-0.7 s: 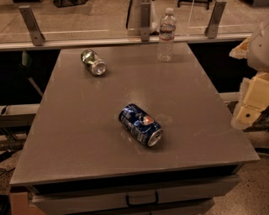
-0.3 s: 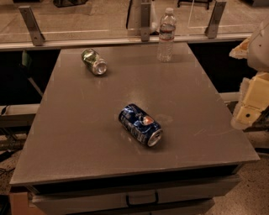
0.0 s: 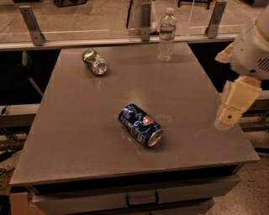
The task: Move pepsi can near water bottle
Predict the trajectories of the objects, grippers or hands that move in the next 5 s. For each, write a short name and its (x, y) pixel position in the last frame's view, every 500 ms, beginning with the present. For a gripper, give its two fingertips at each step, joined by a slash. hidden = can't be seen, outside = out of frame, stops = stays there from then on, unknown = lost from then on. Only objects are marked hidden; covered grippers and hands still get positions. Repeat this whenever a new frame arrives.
blue pepsi can: (140, 125) (140, 125) (140, 125) (141, 125) (141, 125) (146, 107) (149, 100) (154, 93) (171, 78) (183, 66) (186, 61)
robot gripper: (221, 126)/(217, 59) (175, 133)/(181, 72) (151, 135)/(163, 86) (137, 136)/(153, 100) (124, 137)/(144, 113) (130, 118)/(147, 97) (132, 109)/(148, 90) (138, 102)/(154, 83) (156, 87)/(168, 66) (170, 75)/(177, 52) (173, 70)/(178, 48)

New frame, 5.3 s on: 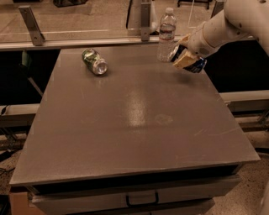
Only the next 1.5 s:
blue pepsi can: (187, 58) (187, 62) (185, 64) (182, 66)
robot gripper: (176, 67)/(180, 46) (175, 70)/(180, 50) (175, 73)/(182, 44) (176, 77)/(186, 34)

